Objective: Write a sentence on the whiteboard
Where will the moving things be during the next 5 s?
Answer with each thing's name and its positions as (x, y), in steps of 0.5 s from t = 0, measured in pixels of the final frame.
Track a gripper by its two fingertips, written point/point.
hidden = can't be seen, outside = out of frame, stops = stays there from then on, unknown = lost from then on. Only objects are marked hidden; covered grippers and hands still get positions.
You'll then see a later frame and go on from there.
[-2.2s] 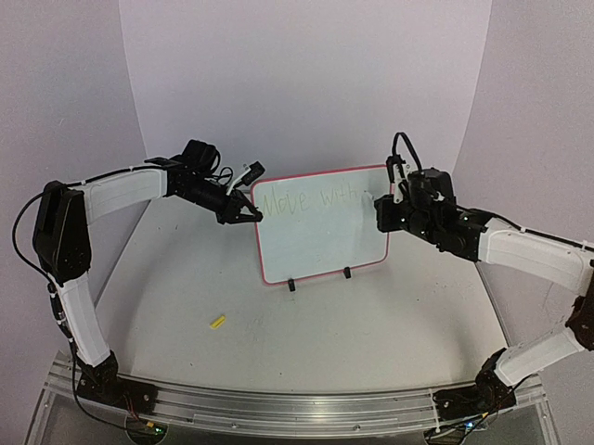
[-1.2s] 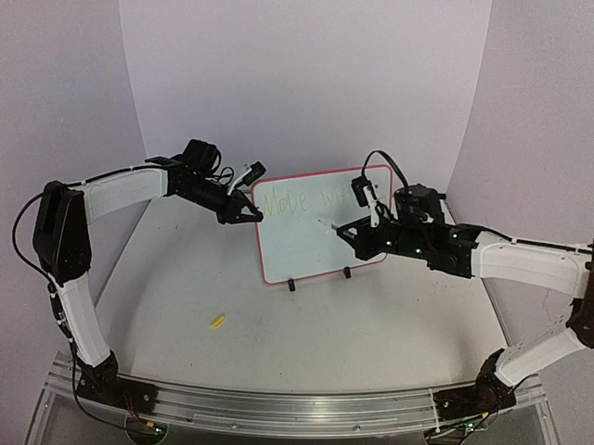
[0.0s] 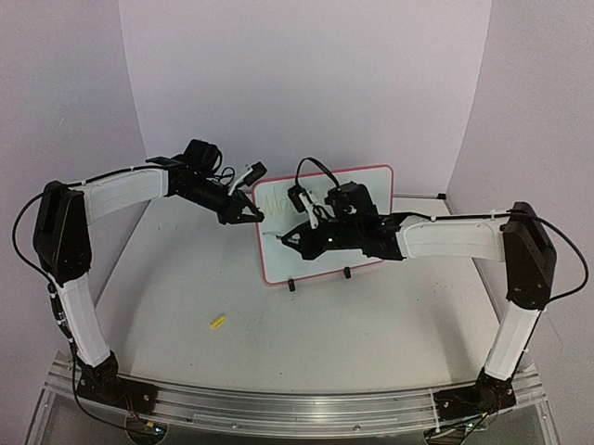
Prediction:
white marker: (281, 238) (281, 240) (283, 257) (284, 248) (285, 241) (286, 242) (289, 243) (285, 247) (287, 246) (292, 242) (295, 240)
right gripper: (281, 241)/(283, 237) (280, 243)/(283, 239) (283, 260)/(285, 255) (284, 251)/(286, 247) (284, 244)/(287, 240) (286, 246)/(288, 242) (289, 247)/(291, 242) (285, 250)/(286, 246) (287, 249)/(289, 245) (292, 245)/(294, 241) (295, 243)/(297, 239)

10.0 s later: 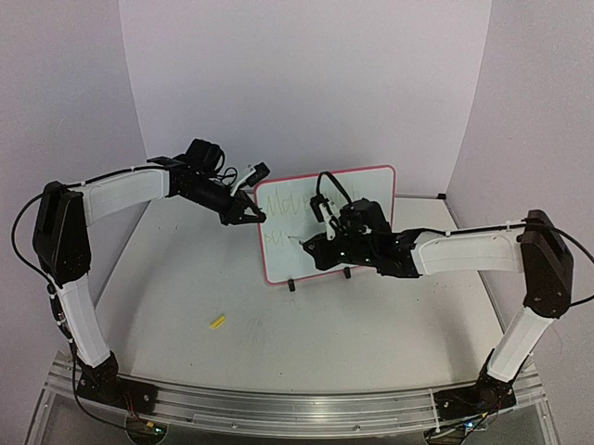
white marker: (303, 244) (306, 249) (305, 247) (308, 243) (312, 238) (316, 232) (315, 240) (313, 236) (315, 250) (315, 247) (315, 237)
right gripper: (303, 248)/(305, 243) (305, 253)/(308, 248) (304, 250)/(307, 246) (308, 247)/(310, 243) (311, 242)/(314, 238) (316, 236)/(319, 232) (314, 244)/(316, 240) (312, 240)/(316, 235) (314, 254)/(317, 249) (314, 251)/(317, 246) (314, 241)/(317, 237)

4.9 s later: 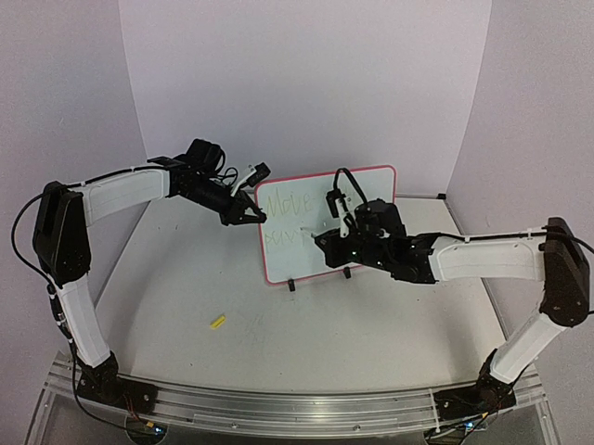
white marker: (315, 237) (315, 236) (317, 236) (319, 240) (317, 244) (315, 244) (323, 239) (333, 241) (328, 241) (323, 242) (323, 243)
right gripper: (314, 241)/(316, 237) (314, 240)/(317, 236) (316, 240)/(319, 236) (318, 244)/(321, 239) (316, 248)/(318, 243) (315, 248)/(317, 244) (323, 243)/(326, 239) (333, 245)/(336, 241) (328, 245)/(331, 241) (323, 246)/(326, 241) (322, 247)/(326, 242)

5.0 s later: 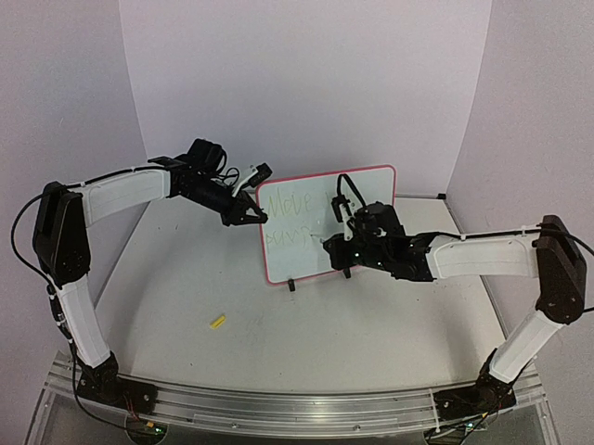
white marker: (323, 243) (324, 242) (326, 242) (328, 238) (331, 235) (332, 233) (331, 232) (330, 234) (331, 238) (332, 241) (332, 244)
right gripper: (322, 247)/(326, 242) (324, 246)/(327, 241) (325, 245)/(329, 241) (327, 242)/(331, 237) (330, 239)/(333, 234) (331, 236)/(334, 232) (330, 236)/(333, 231) (329, 238)/(332, 233) (330, 241)/(333, 237) (332, 245)/(334, 240) (331, 247)/(333, 243)

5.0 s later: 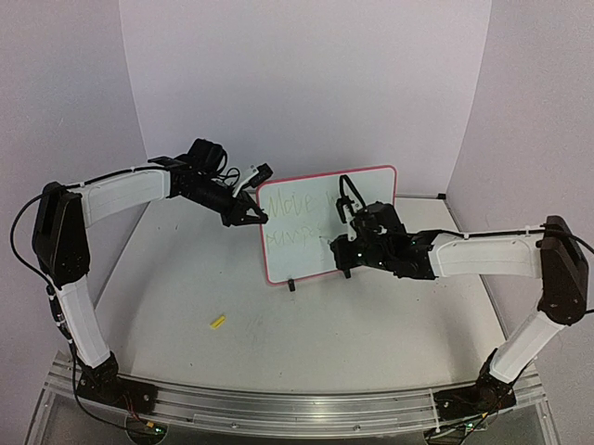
white marker: (331, 244) (334, 241) (337, 238) (339, 238) (341, 237) (341, 235) (340, 238) (338, 240) (340, 241) (345, 236) (357, 233)
right gripper: (330, 248)/(333, 243) (333, 245)/(337, 240) (336, 242)/(340, 237) (338, 241)/(342, 237) (340, 241)/(343, 236) (340, 239)/(344, 234) (339, 241)/(343, 237) (337, 244)/(341, 239) (339, 245)/(343, 240) (344, 240)/(348, 235) (356, 237)/(360, 232)

